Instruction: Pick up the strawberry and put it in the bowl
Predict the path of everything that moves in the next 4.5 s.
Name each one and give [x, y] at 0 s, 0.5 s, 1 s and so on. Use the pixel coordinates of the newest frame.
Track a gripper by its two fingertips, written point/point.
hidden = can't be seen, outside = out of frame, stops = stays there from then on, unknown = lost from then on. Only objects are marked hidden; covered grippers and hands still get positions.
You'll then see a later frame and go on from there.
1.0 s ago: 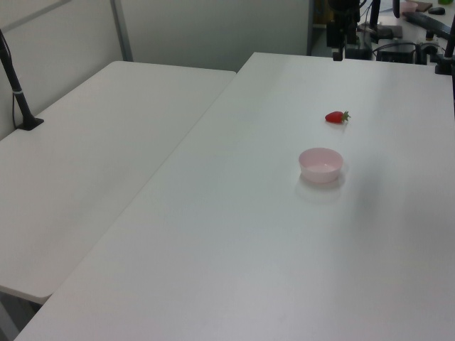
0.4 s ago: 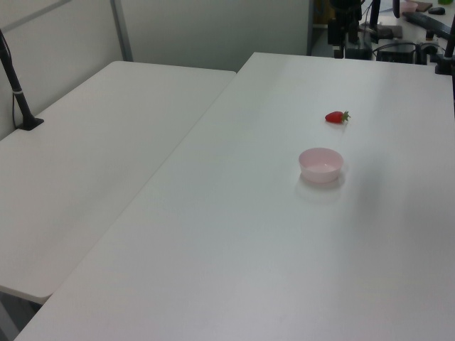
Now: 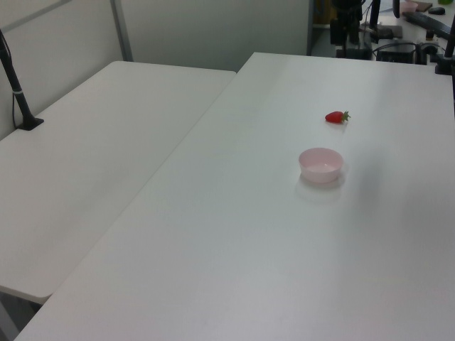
red strawberry: [337, 117] [337, 117] [337, 117] [337, 117] [336, 118] [333, 120] [331, 118] [329, 115] [328, 126] [328, 161]
gripper: [354, 43]/[342, 58] [356, 48]/[341, 61] [351, 88]/[337, 100] [345, 114]/[333, 124] [341, 117]/[334, 124] [337, 118]/[330, 125] [336, 119]/[329, 126] [332, 115]/[326, 121] [330, 122]/[327, 130] [328, 131]/[322, 149]

